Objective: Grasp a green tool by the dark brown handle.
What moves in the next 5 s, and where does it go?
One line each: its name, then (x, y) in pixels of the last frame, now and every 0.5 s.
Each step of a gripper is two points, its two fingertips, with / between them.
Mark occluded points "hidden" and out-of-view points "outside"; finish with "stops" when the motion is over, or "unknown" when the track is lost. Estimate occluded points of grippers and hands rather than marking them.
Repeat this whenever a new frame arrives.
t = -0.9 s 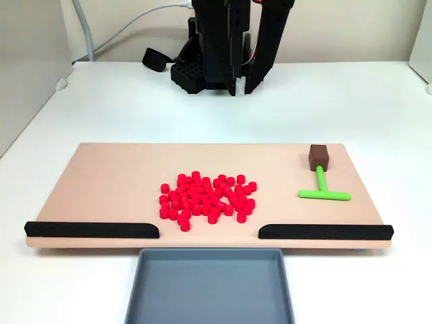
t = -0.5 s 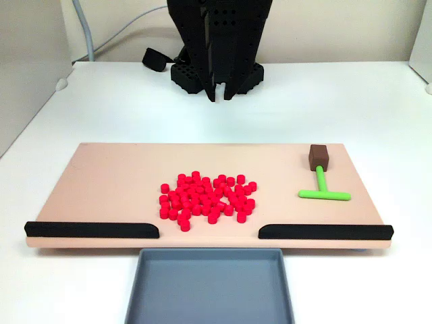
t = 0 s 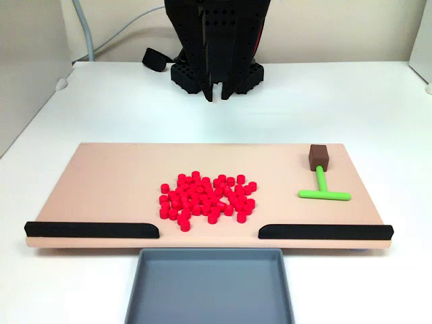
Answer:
gripper: (213, 100)/(213, 101) (220, 103)/(221, 103) (250, 102)/(250, 102) (276, 116)/(277, 116) (305, 131)/(305, 131) (304, 139)/(312, 139) (304, 146)/(334, 146) (298, 158)/(327, 159) (299, 160)/(329, 161) (298, 163)/(325, 163) (305, 161)/(324, 161)

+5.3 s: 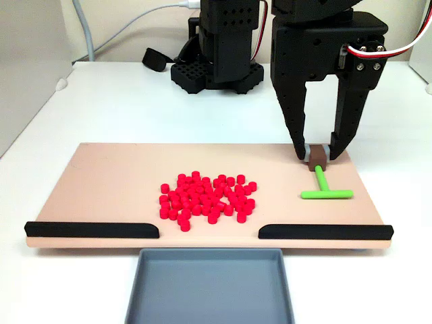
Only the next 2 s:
green T-shaped tool with brown handle: (321, 174) (313, 159) (264, 133) (215, 120) (184, 115)
gripper: (306, 160)/(319, 160) (302, 149)/(313, 148) (252, 121)/(264, 121) (183, 105)/(195, 105) (175, 105)/(187, 106)

